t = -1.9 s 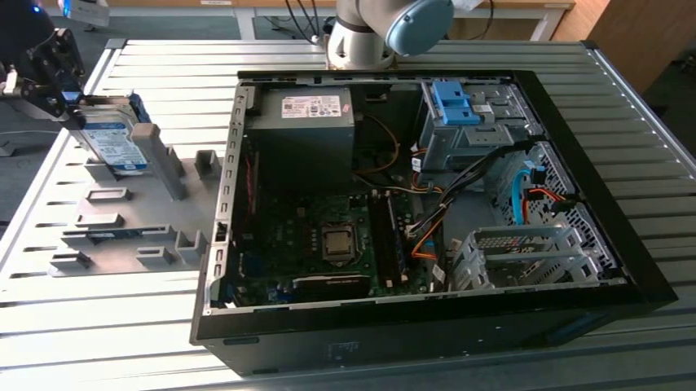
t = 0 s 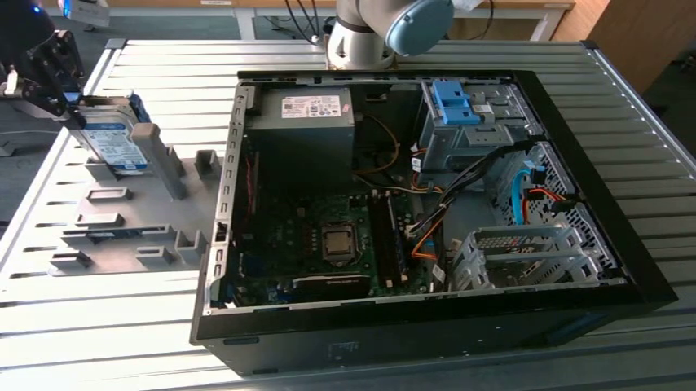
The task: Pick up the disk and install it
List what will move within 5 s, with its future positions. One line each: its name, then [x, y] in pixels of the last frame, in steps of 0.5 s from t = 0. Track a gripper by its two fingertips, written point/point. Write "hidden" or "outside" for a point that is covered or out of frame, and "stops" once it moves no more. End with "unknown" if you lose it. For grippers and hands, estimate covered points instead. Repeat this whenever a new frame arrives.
hard disk in blue caddy: [115, 136] [115, 134] [114, 132] [113, 129] [112, 126] [110, 123] stops
gripper: [87, 115]/[80, 128] [86, 113]/[79, 127] [84, 110]/[77, 124] [82, 107]/[75, 121] [80, 105]/[73, 118] [78, 102]/[71, 115] [76, 99]/[69, 113] stops

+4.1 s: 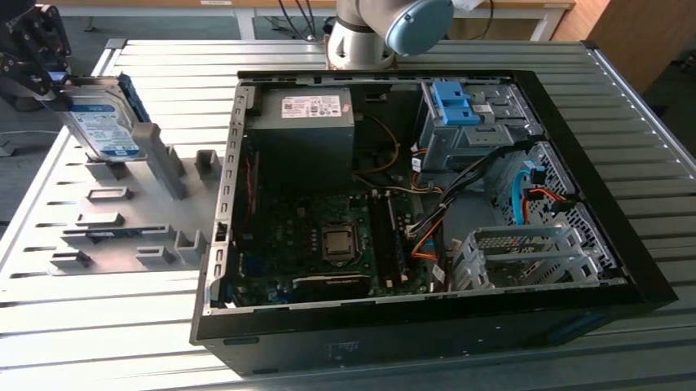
hard disk in blue caddy: [108, 119] [108, 119] [107, 118] [105, 116] [104, 114] [103, 113] [103, 112] [101, 109] stops
gripper: [75, 97]/[67, 110] [75, 97]/[67, 110] [72, 93]/[64, 106] [71, 91]/[63, 105] [71, 91]/[63, 105] [71, 91]/[63, 105] [69, 88]/[61, 102] [66, 84]/[58, 98] stops

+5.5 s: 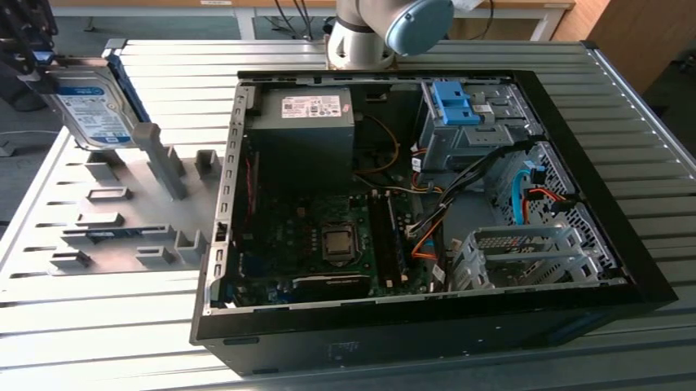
hard disk in blue caddy: [98, 104] [97, 102] [96, 100] [95, 99] [94, 97] [93, 96] [92, 96] stops
gripper: [63, 79]/[54, 93] [62, 79]/[54, 92] [62, 79]/[54, 92] [59, 74]/[51, 88] [58, 72]/[49, 86] [57, 71]/[49, 85] [56, 70]/[48, 84] [56, 69]/[47, 83] stops

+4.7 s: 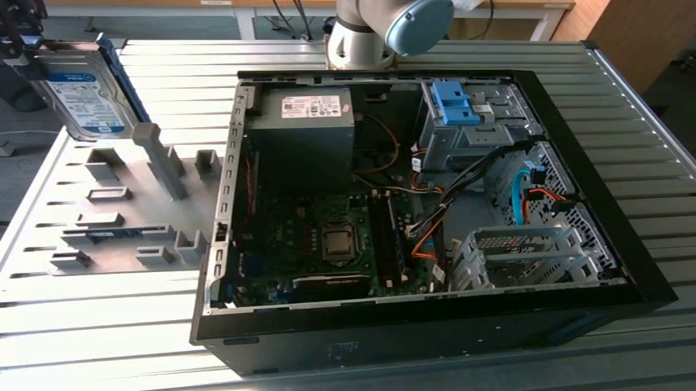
hard disk in blue caddy: [90, 91] [90, 90] [89, 89] [88, 89] [88, 87] [87, 86] [85, 83] [84, 80] stops
gripper: [53, 66]/[45, 79] [53, 65]/[44, 78] [52, 63]/[43, 77] [51, 62]/[42, 76] [50, 61]/[41, 75] [49, 60]/[40, 73] [48, 58]/[39, 72] [45, 53]/[35, 67] stops

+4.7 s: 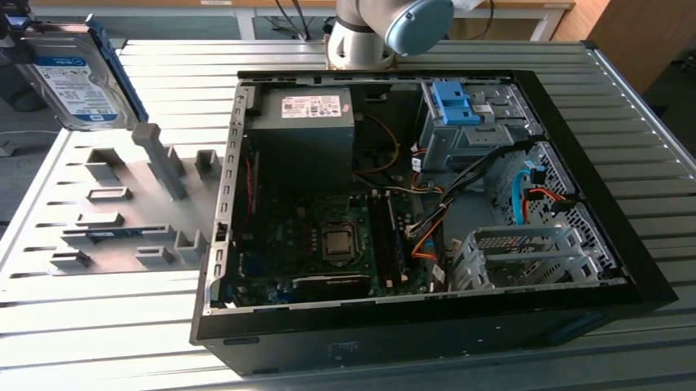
hard disk in blue caddy: [82, 77] [81, 76] [80, 75] [79, 74] [75, 67] [71, 61] [66, 54] [61, 46] [55, 36] [50, 29] [46, 22]
gripper: [43, 50]/[33, 64] [42, 48]/[32, 62] [41, 48]/[32, 62] [40, 47]/[31, 60] [36, 40]/[25, 53] [31, 33]/[20, 46] [25, 25]/[14, 38] [19, 16]/[8, 29] [13, 7]/[1, 21] outside outside

